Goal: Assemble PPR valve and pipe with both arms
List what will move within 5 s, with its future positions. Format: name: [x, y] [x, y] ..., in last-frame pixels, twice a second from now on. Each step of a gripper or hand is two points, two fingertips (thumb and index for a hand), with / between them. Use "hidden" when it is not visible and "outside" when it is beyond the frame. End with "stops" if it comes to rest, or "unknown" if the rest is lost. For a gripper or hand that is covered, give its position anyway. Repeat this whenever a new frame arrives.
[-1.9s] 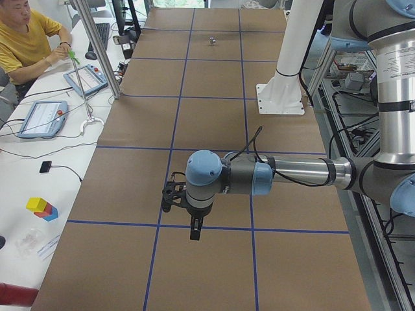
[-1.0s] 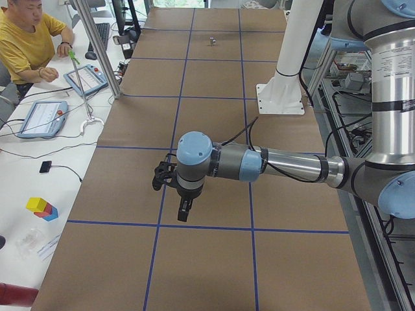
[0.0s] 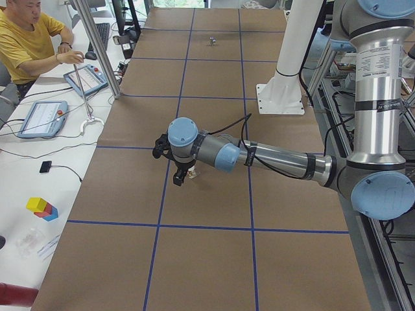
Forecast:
white PPR valve with brass handle: [192, 172] [192, 172] [192, 172] [192, 172] [192, 172] [192, 172] [192, 172] [193, 168] [196, 147] [199, 121] [202, 96]
hand on the left: [79, 54]/[84, 56] [73, 47]/[78, 50] [67, 41]/[71, 43] [67, 40]/[72, 43] [69, 40]/[75, 44] stops
hand on the right: [59, 52]/[62, 55] [63, 47]/[66, 51] [67, 42]/[70, 46] stops
robot's left gripper: [181, 181]/[191, 162] [184, 172]/[191, 155] [192, 168]/[198, 153] [191, 172]/[197, 157] [189, 174]/[195, 160] [189, 175]/[194, 161] [191, 174]/[194, 166] [191, 172]/[194, 165] [190, 151]/[193, 145] [199, 117]/[200, 111] [203, 94]/[203, 89]

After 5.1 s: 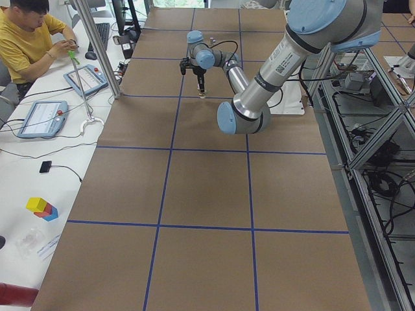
hand on the left: [71, 42]/[77, 46] [69, 41]/[76, 45] [68, 41]/[74, 45] [66, 45]/[70, 50] [62, 52]/[67, 57] [58, 65]/[63, 69] [53, 78]/[59, 82] [54, 69]/[59, 72] [55, 59]/[59, 61] [52, 47]/[56, 50] [47, 35]/[52, 38]
hand on the right: [68, 43]/[73, 48] [68, 44]/[73, 49] [68, 45]/[73, 49] [67, 46]/[71, 50] [66, 48]/[70, 51] [64, 51]/[67, 54] [62, 54]/[65, 57] [62, 53]/[65, 57] [63, 53]/[66, 56] [59, 47]/[62, 51] [53, 38]/[56, 44]
robot's left gripper: [203, 92]/[202, 87] [202, 90]/[202, 85] [203, 93]/[202, 88] [202, 94]/[202, 88] [201, 92]/[200, 82] [203, 98]/[206, 86] [200, 116]/[207, 103] [194, 133]/[204, 119] stops
robot's right gripper: [205, 3]/outside [205, 3]/outside [205, 3]/outside [205, 3]/outside [205, 3]/outside [205, 4]/outside [202, 14]/[202, 9] [203, 27]/[203, 22] [206, 36]/[206, 30] [209, 40]/[210, 33] [211, 42]/[212, 36]

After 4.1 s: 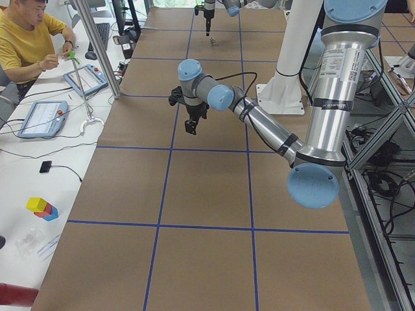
small metal pipe fitting: [212, 41] [212, 41] [212, 41] [212, 41] [212, 41] [208, 39] [203, 43] [200, 54] [198, 65] [201, 78] [202, 80]
hand on the left: [56, 56]/[59, 58] [51, 44]/[55, 47] [46, 33]/[52, 37] [51, 36]/[56, 40] [55, 38]/[60, 43] [62, 45]/[66, 50] [66, 51]/[71, 55] stops
hand on the right: [64, 52]/[66, 56] [57, 44]/[60, 49] [52, 37]/[55, 42] [52, 39]/[56, 45] [52, 42]/[57, 47] [54, 48]/[59, 52] [56, 53]/[61, 56] stops
robot's left gripper: [194, 134]/[204, 120] [194, 134]/[204, 120] [194, 135]/[204, 120] [194, 135]/[204, 121] [194, 135]/[204, 121] [193, 137]/[203, 123] [179, 157]/[193, 144] [175, 167]/[189, 153] stops
robot's right gripper: [207, 37]/[207, 31] [210, 41]/[211, 34] [212, 42]/[212, 37] [212, 43]/[212, 38] [212, 42]/[212, 40] [208, 41]/[208, 39] [200, 38]/[201, 36] [198, 51]/[200, 49] [196, 66]/[198, 64] [198, 79]/[200, 76] [200, 82]/[203, 80]

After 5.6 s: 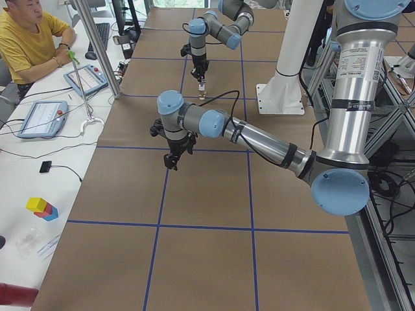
robot's left gripper: [176, 169]/[190, 155] [176, 170]/[190, 155] [176, 170]/[190, 155] [176, 170]/[190, 155] [176, 170]/[190, 155] [176, 170]/[190, 155] [176, 170]/[189, 155] [170, 187]/[181, 168] [174, 215]/[181, 193] [182, 217]/[190, 194] [183, 220]/[191, 197]
robot's right gripper: [199, 82]/[202, 80] [199, 82]/[202, 80] [200, 83]/[203, 81] [201, 84]/[203, 81] [201, 85]/[203, 82] [197, 86]/[204, 79] [193, 82]/[201, 73] [183, 60]/[190, 53] [181, 33]/[186, 27] [185, 19]/[187, 12] [195, 7]/[195, 0]

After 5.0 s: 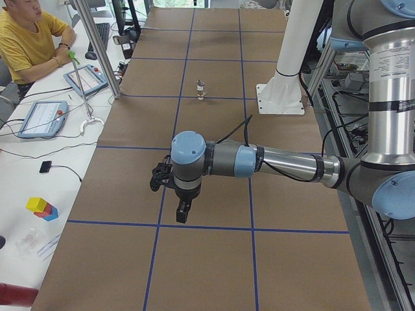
robot's left gripper: [183, 219]/[191, 196] [184, 222]/[192, 198] [188, 228]/[194, 205] [191, 235]/[196, 211] [191, 235]/[196, 210] [191, 235]/[196, 211] [191, 235]/[196, 211] [190, 233]/[196, 209] [193, 235]/[198, 211] stops
robot's right gripper: [195, 7]/[194, 1] [203, 1]/outside [208, 2]/outside [207, 1]/outside outside outside outside outside outside stops

